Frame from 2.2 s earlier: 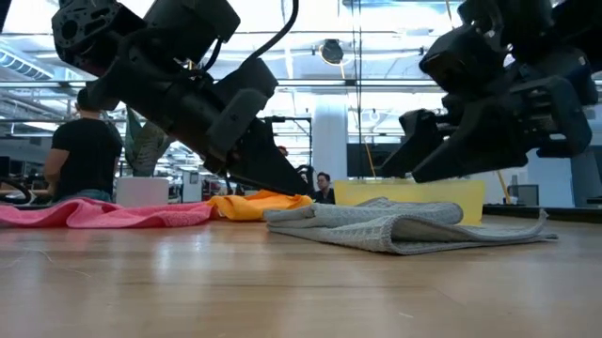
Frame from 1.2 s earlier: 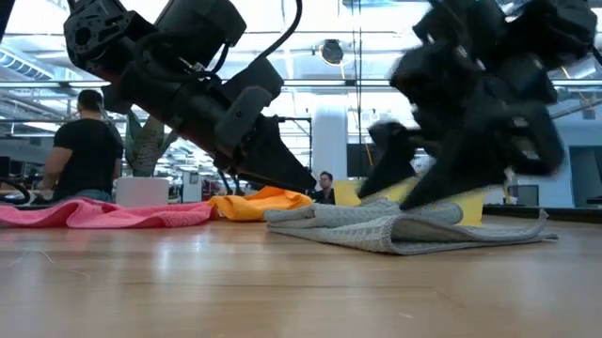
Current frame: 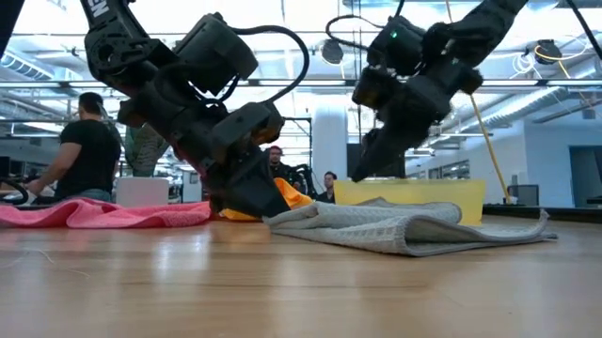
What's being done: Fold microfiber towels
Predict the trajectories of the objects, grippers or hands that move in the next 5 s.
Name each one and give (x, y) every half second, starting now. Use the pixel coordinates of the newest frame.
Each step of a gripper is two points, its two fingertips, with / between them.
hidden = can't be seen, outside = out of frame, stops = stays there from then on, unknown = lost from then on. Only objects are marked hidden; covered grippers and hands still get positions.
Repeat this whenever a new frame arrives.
grey waffle towel: (402, 227) (403, 227) (401, 227) (362, 212) (318, 150) (337, 115) (352, 97) (337, 139) (395, 166) (374, 174) (357, 181)
robot's left gripper: (290, 227)/(291, 226) (293, 224)/(293, 223) (290, 227)/(291, 226) (279, 194)/(279, 194) (276, 88)/(276, 87) (282, 14)/(281, 12) outside (277, 102)/(277, 102) (289, 109)/(287, 108) (282, 142)/(282, 142) (274, 133)/(274, 131)
robot's right gripper: (362, 182)/(353, 191) (379, 208)/(369, 224) (390, 229)/(387, 234) (376, 200)/(375, 200) (376, 138)/(376, 138) (408, 84)/(407, 84) (432, 26)/(430, 26) (400, 114)/(399, 114) (473, 139)/(471, 139) (416, 141)/(416, 141) (414, 155)/(413, 156)

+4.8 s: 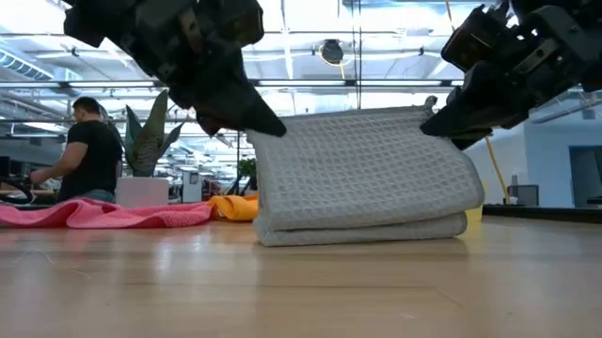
grey waffle towel: (362, 179) (367, 161) (387, 160) (398, 182) (391, 201) (388, 212) (398, 221) stops
robot's left gripper: (279, 136)/(279, 135) (281, 94)/(281, 93) (272, 101)/(271, 97) (276, 85)/(274, 78) (270, 173)/(271, 171) (267, 187)/(268, 184) (275, 172)/(278, 168) (271, 187)/(272, 187) (276, 197)/(276, 197) (278, 208)/(283, 199) (277, 205)/(278, 202)
robot's right gripper: (418, 149)/(418, 149) (427, 109)/(426, 110) (454, 126)/(453, 127) (501, 115)/(499, 116) (450, 186)/(449, 187) (449, 229)/(446, 231) (416, 188)/(415, 195) (450, 149)/(439, 159) (459, 136)/(446, 148) stops

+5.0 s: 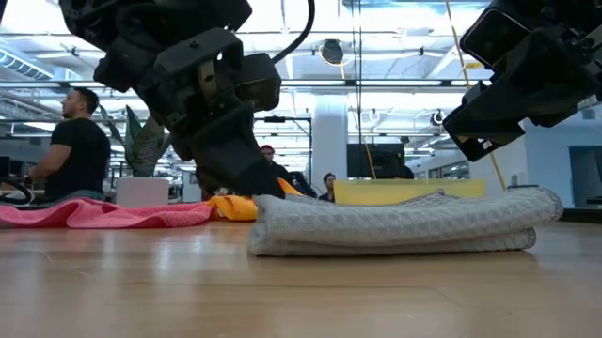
grey waffle towel: (402, 223) (395, 217) (368, 211) (344, 213) (345, 218) (363, 216) (388, 214) (388, 214) (386, 212) (378, 204) (374, 196)
robot's left gripper: (277, 205)/(278, 202) (291, 175)/(291, 174) (282, 173)/(282, 173) (290, 173)/(291, 172) (251, 195)/(260, 194) (241, 233)/(247, 229) (279, 232)/(285, 226) (263, 223)/(271, 223) (281, 215)/(289, 214) (282, 214)/(290, 214) (285, 211)/(292, 210)
robot's right gripper: (459, 137)/(446, 148) (460, 138)/(446, 149) (459, 142)/(446, 152) (442, 175)/(430, 182) (379, 168)/(370, 172) (353, 231)/(353, 230) (382, 174)/(377, 173) (316, 207)/(311, 198) (307, 225)/(305, 217) (301, 168)/(301, 167) (307, 185)/(307, 184)

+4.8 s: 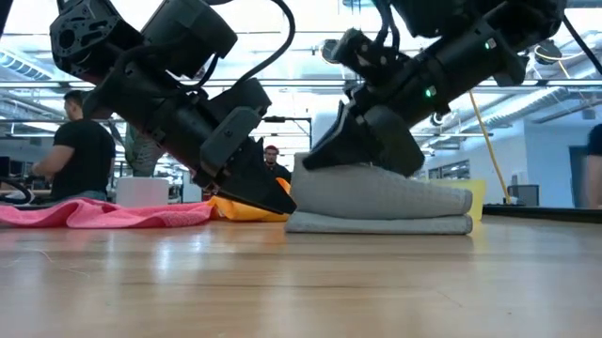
grey waffle towel: (373, 199) (374, 192) (375, 190) (382, 203) (384, 207) (387, 214) (385, 215) (378, 213) (377, 213) (378, 215) (366, 215)
robot's left gripper: (284, 211)/(292, 211) (285, 212)/(292, 211) (296, 199)/(303, 197) (296, 236)/(303, 237) (298, 231)/(301, 228) stops
robot's right gripper: (305, 177)/(305, 176) (308, 151)/(308, 151) (315, 159)/(314, 159) (322, 180)/(321, 179) (323, 178)/(323, 177) (347, 172)/(327, 167) (424, 224)/(404, 212) (411, 216)/(408, 214) (406, 200)/(405, 199) (425, 219)/(424, 218) (421, 222)/(405, 207)

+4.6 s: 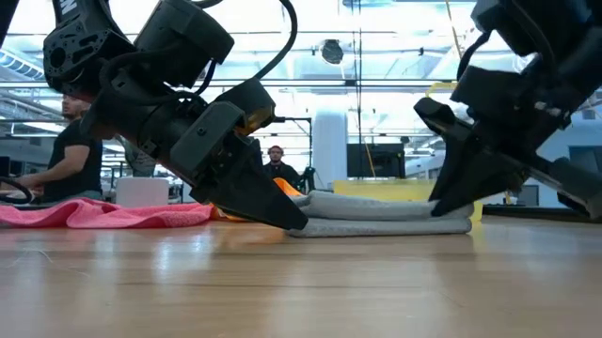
grey waffle towel: (378, 215) (363, 215) (348, 215) (335, 216) (325, 218) (316, 220) (327, 219) (371, 216) (371, 216) (375, 210) (395, 184)
robot's left gripper: (297, 232)/(300, 229) (287, 232)/(287, 229) (246, 190)/(242, 186) (291, 160)/(291, 152) (279, 231)/(278, 228) (242, 185)/(238, 181) (212, 205)/(216, 208) (221, 193)/(225, 196) (229, 186)/(234, 188) stops
robot's right gripper: (429, 226)/(427, 224) (421, 222)/(401, 202) (399, 181)/(384, 174) (375, 223)/(374, 222) (385, 200)/(385, 200) (345, 183)/(344, 183) (322, 232)/(322, 232) (362, 175)/(361, 175) (353, 234)/(341, 218) (356, 250)/(352, 244) (380, 175)/(379, 175)

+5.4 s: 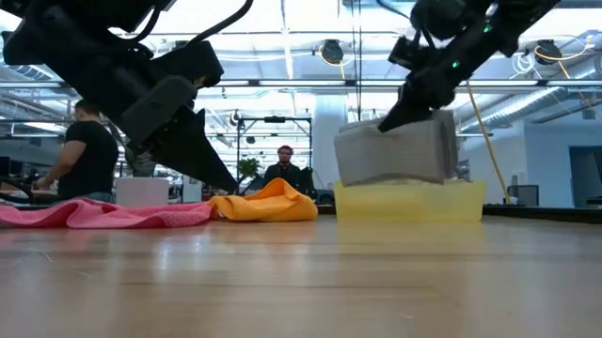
grey waffle towel: (396, 150) (392, 177) (391, 191) (376, 177) (386, 188) (395, 199) stops
robot's left gripper: (228, 187)/(233, 188) (229, 186)/(234, 188) (229, 187)/(234, 188) (228, 188)/(232, 189) (228, 188)/(232, 189) (228, 188)/(232, 189) (228, 188)/(232, 189) (232, 184)/(237, 185) (256, 177)/(263, 176) (286, 214)/(294, 212) (284, 214)/(291, 212)
robot's right gripper: (381, 138)/(381, 138) (371, 161)/(371, 161) (377, 189)/(376, 188) (366, 165)/(366, 164) (378, 199)/(377, 198) (378, 201)/(378, 200) (386, 202)/(382, 198) (382, 173)/(381, 171) (373, 193)/(373, 193) (367, 205)/(367, 205) (372, 179)/(372, 179)

